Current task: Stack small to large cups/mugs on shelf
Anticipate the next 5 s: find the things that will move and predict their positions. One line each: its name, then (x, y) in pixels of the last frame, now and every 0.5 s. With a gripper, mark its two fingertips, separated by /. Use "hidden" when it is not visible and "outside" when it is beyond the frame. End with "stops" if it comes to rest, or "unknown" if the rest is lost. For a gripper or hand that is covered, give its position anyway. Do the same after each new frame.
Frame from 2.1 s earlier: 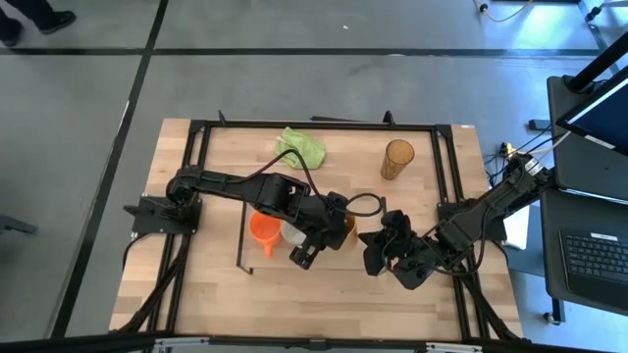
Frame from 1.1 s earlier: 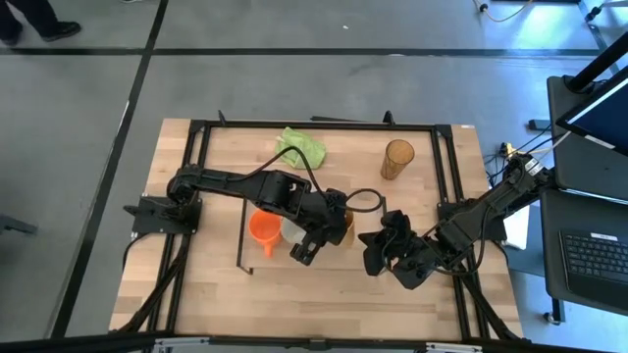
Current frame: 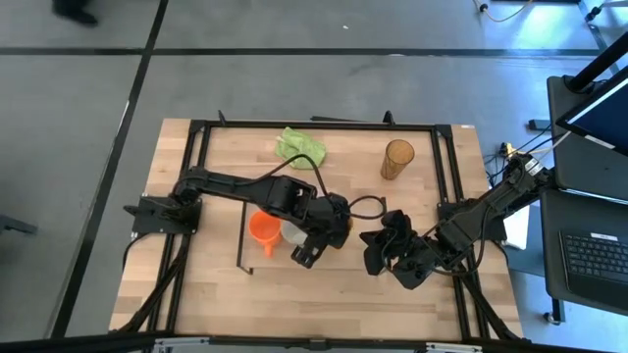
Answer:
robot's left gripper: (336, 239)/(333, 243) (336, 237)/(333, 243) (332, 231)/(330, 237) (316, 256)/(314, 263) (310, 281)/(307, 288) (307, 273)/(303, 281) (314, 261)/(310, 268) (310, 266)/(305, 273) (308, 266)/(304, 273) (307, 265)/(303, 273) (310, 258)/(306, 265)
robot's right gripper: (360, 236)/(361, 235) (360, 236)/(361, 235) (360, 236)/(361, 234) (377, 210)/(379, 209) (400, 197)/(402, 195) (414, 157)/(420, 153) (399, 157)/(407, 151) (386, 162)/(394, 156) (383, 165)/(390, 159) (385, 165)/(388, 163) (393, 165)/(394, 164)

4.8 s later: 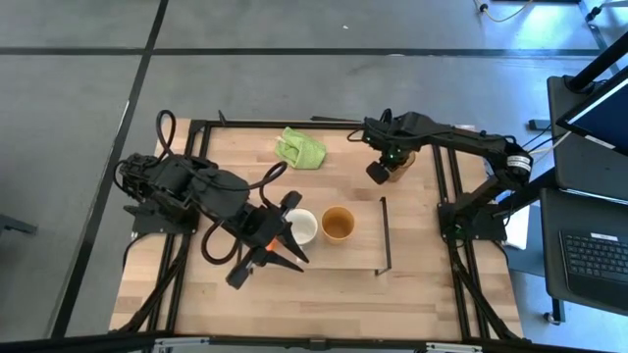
tall amber tumbler: (399, 161) (389, 161) (380, 169) (384, 197) (387, 215) (382, 219) (377, 220) (375, 222) stops
robot's left gripper: (308, 264)/(303, 271) (309, 254)/(305, 261) (308, 252)/(304, 259) (306, 254)/(302, 261) (308, 246)/(305, 253) (315, 230)/(312, 236) (311, 230)/(309, 236) (312, 223)/(310, 229) (311, 221)/(309, 228) stops
robot's right gripper: (389, 167)/(390, 166) (396, 162)/(396, 161) (388, 182)/(388, 181) (394, 212)/(394, 211) (402, 230)/(402, 229) (394, 244)/(394, 243) (389, 238)/(389, 236) (390, 242)/(390, 241) (390, 242)/(390, 240) (388, 239)/(388, 237) (383, 239)/(383, 237)

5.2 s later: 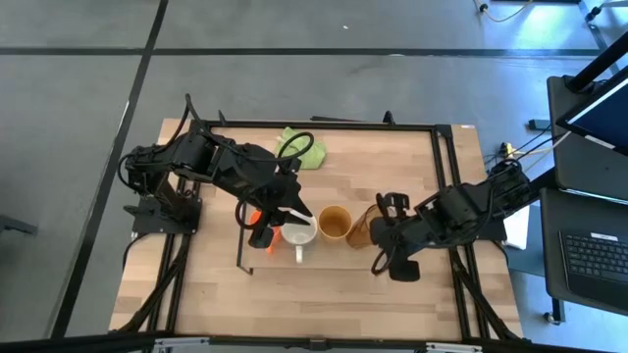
robot's left gripper: (312, 217)/(310, 224) (310, 218)/(308, 224) (310, 218)/(308, 224) (311, 218)/(309, 224) (319, 227)/(317, 233) (317, 219)/(314, 226) (317, 220)/(314, 226) (317, 220)/(314, 226) (311, 223)/(309, 229) (312, 232)/(310, 238) (305, 255)/(301, 261)
robot's right gripper: (380, 243)/(380, 241) (382, 241)/(382, 240) (383, 245)/(382, 240) (382, 245)/(382, 236) (381, 242)/(380, 234) (381, 242)/(380, 233) (383, 246)/(382, 238) (389, 241)/(389, 233) (402, 246)/(403, 241) (401, 266)/(401, 266) (378, 285)/(379, 285)

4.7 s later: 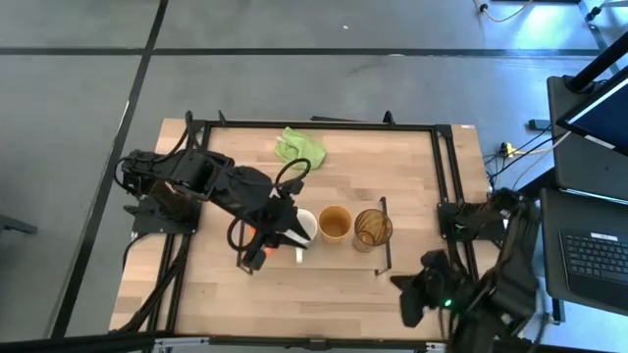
robot's left gripper: (310, 241)/(307, 248) (300, 270)/(295, 277) (287, 290)/(282, 297) (286, 290)/(281, 297) (284, 290)/(279, 297) (280, 295)/(275, 302) (280, 295)/(275, 302) (283, 264)/(279, 271) (205, 170)/(202, 178) (203, 158)/(202, 163) (211, 171)/(210, 176)
robot's right gripper: (392, 276)/(392, 276) (365, 276)/(365, 276) (363, 264)/(363, 264) (358, 252)/(358, 252) (355, 246)/(355, 246) (356, 245)/(356, 245) (354, 251)/(355, 250) (380, 245)/(380, 244) (437, 189)/(438, 187) (438, 168)/(438, 167) (432, 166)/(432, 165)

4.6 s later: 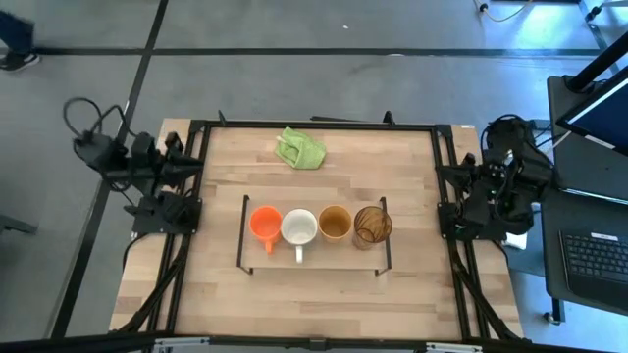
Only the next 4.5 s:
robot's left gripper: (206, 163)/(205, 168) (217, 172)/(217, 176) (225, 178)/(224, 182) (230, 207)/(228, 212) (242, 201)/(241, 206) (245, 205)/(245, 210) stops
robot's right gripper: (436, 169)/(436, 168) (429, 169)/(429, 168) (424, 179)/(424, 178) (415, 200)/(415, 200) (412, 202)/(412, 201) (410, 215)/(410, 214) (417, 226)/(417, 225) stops

